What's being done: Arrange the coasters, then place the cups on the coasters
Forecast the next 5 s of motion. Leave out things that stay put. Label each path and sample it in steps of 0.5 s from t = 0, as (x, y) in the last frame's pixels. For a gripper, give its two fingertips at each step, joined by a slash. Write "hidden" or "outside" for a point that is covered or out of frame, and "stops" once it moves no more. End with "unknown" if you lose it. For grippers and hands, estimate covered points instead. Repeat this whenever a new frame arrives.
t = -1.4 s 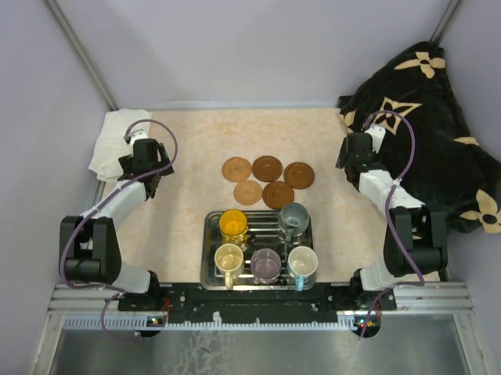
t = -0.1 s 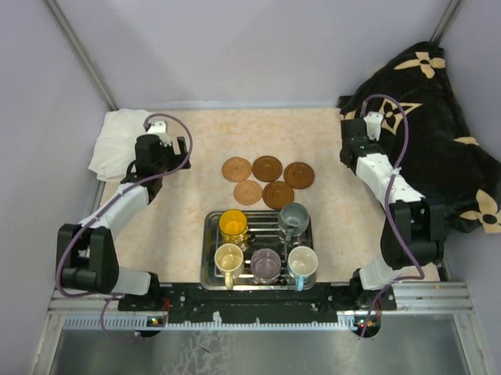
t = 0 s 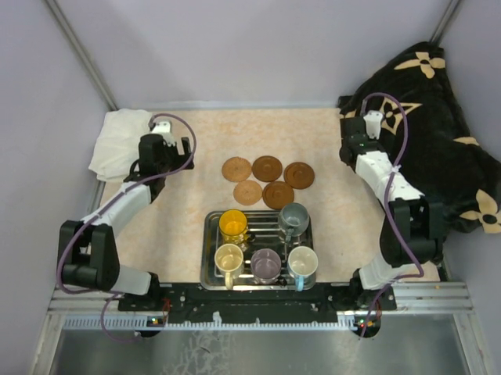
dark brown wooden coaster: (299, 175) (299, 175) (299, 175) (299, 175) (299, 175) (299, 175) (299, 175) (302, 174) (312, 171) (321, 170) (328, 169)
robot's left gripper: (167, 156)/(192, 155) (179, 153)/(203, 153) (188, 152)/(212, 154) (205, 152)/(228, 155) (219, 151)/(239, 155) (235, 160)/(240, 161) (235, 162)/(245, 164) (243, 164)/(248, 166) stops
robot's right gripper: (359, 157)/(386, 162) (351, 163)/(378, 164) (330, 151)/(357, 156) (306, 170)/(332, 171) (300, 170)/(325, 169) (302, 172)/(323, 171) (304, 172)/(316, 172) (308, 171)/(320, 172) (320, 169)/(332, 171) (335, 167)/(346, 170) (331, 166)/(351, 171)

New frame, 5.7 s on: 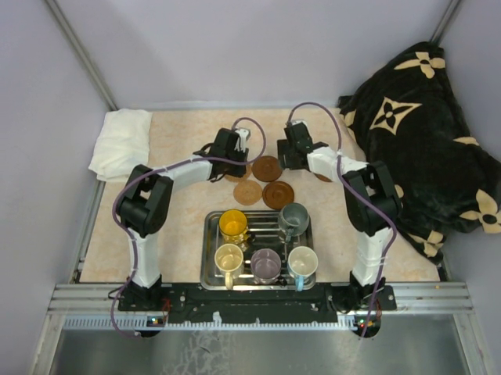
dark brown wooden coaster: (267, 169) (267, 169) (274, 168) (286, 165) (293, 166) (296, 167) stops
robot's left gripper: (241, 171)/(246, 172) (240, 170)/(245, 171) (239, 169)/(245, 171) (239, 169)/(245, 171) (239, 169)/(245, 171) (239, 169)/(244, 171) (239, 169)/(245, 171) (239, 169)/(244, 170) (236, 163)/(242, 164) (229, 157)/(237, 158) (226, 156)/(234, 157)
robot's right gripper: (283, 166)/(301, 164) (271, 166)/(288, 164) (274, 166)/(286, 164) (294, 165)/(302, 165) (302, 166)/(310, 166) (306, 168)/(313, 168) (305, 169)/(319, 170) (290, 165)/(299, 163) (276, 184)/(280, 182) (277, 197)/(280, 196) (272, 193)/(275, 192)

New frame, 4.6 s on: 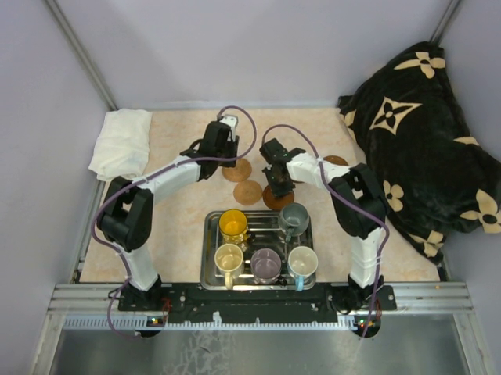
light woven coaster: (247, 192) (243, 193) (239, 193) stops
dark brown wooden coaster: (278, 196) (271, 186) (264, 176) (261, 168) (262, 165) (262, 165) (264, 167) (265, 169) (267, 172) stops
robot's left gripper: (228, 156)/(236, 158) (226, 156)/(234, 157) (225, 155)/(233, 157) (225, 155)/(233, 157) (224, 155)/(232, 156) (219, 156)/(228, 157) (216, 156)/(224, 157) (218, 163)/(226, 163) (216, 161)/(224, 161) (225, 175)/(231, 176) (226, 184)/(233, 186)
robot's right gripper: (277, 197)/(280, 196) (270, 191)/(274, 190) (259, 174)/(262, 174) (261, 162)/(264, 161) (263, 164)/(267, 163) (264, 166)/(267, 166) (263, 168)/(266, 167) (265, 171)/(268, 170) (262, 174)/(273, 171) (266, 167)/(277, 164) (267, 159)/(278, 156)

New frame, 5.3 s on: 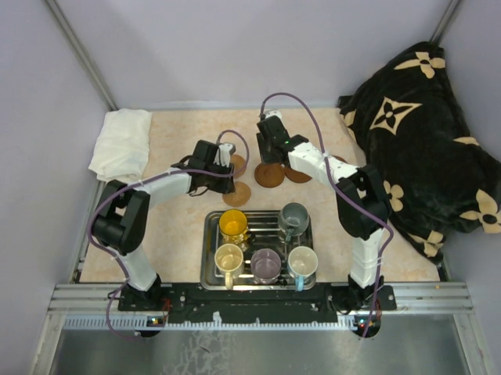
light woven coaster: (236, 194) (237, 193) (234, 193) (223, 188) (211, 179) (201, 170) (199, 166) stops
robot's left gripper: (229, 188)/(235, 190) (236, 191)/(242, 193) (233, 191)/(239, 192) (213, 191)/(219, 191) (205, 174)/(211, 173) (196, 168)/(203, 166) stops
robot's right gripper: (267, 157)/(278, 155) (267, 157)/(279, 154) (268, 156)/(280, 154) (266, 157)/(277, 155) (254, 159)/(259, 157) (242, 155)/(248, 153) (234, 159)/(239, 156) (234, 165)/(237, 163) (232, 167)/(235, 165) stops

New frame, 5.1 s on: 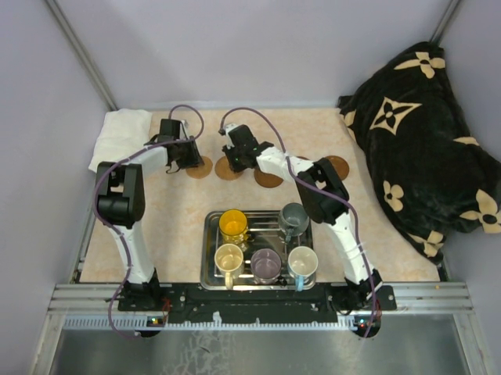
dark brown wooden coaster: (269, 174) (269, 174) (269, 174) (269, 174) (269, 174) (266, 172) (263, 168) (264, 168) (267, 166) (270, 164) (272, 163)
robot's left gripper: (196, 166)/(203, 164) (196, 165)/(204, 162) (194, 162)/(203, 159) (195, 163)/(204, 160) (201, 154)/(209, 152) (203, 156)/(211, 153) stops
robot's right gripper: (232, 169)/(234, 168) (231, 169)/(234, 167) (235, 165)/(238, 164) (262, 167)/(264, 166) (269, 174)/(270, 174) (262, 167)/(263, 167) (262, 163)/(263, 163) (265, 164)/(266, 164) (267, 163)/(269, 163) (275, 160)/(276, 160) (270, 163)/(271, 162)

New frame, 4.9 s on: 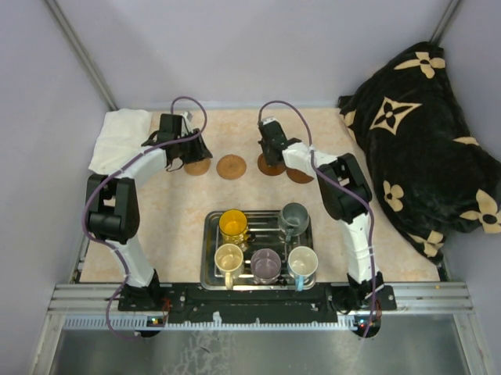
robot's left gripper: (204, 159)/(212, 156) (204, 160)/(212, 157) (203, 160)/(212, 157) (203, 160)/(212, 157) (203, 160)/(212, 157) (203, 161)/(212, 158) (218, 162)/(225, 161) (246, 169)/(252, 171) (252, 176)/(258, 178) (254, 178)/(260, 180) (262, 181)/(268, 183)
robot's right gripper: (272, 162)/(273, 162) (268, 164)/(269, 164) (265, 167)/(265, 167) (265, 167)/(265, 167) (267, 170)/(268, 170) (294, 154)/(295, 153) (306, 168)/(307, 168) (309, 187)/(310, 186) (305, 183)/(306, 183) (304, 181)/(304, 181) (314, 189)/(315, 189)

